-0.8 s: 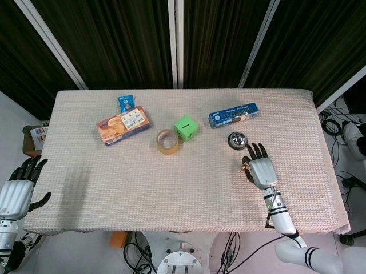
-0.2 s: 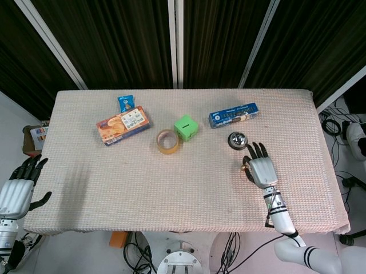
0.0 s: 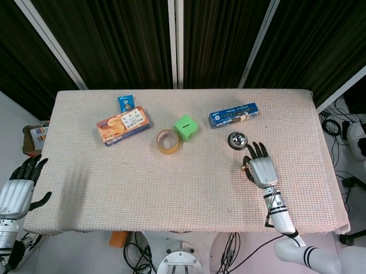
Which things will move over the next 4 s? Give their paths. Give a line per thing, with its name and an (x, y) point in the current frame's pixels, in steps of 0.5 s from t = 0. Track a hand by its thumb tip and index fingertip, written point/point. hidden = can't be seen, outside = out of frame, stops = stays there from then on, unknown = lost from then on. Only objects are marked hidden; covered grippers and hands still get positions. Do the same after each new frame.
right robot hand: (246, 168)/(244, 163) (246, 168)/(245, 163) (247, 167)/(245, 163) (245, 167)/(244, 162) (244, 166)/(242, 162) (244, 167)/(242, 162) (246, 170)/(244, 166) (246, 172)/(242, 164) (249, 182)/(242, 151)

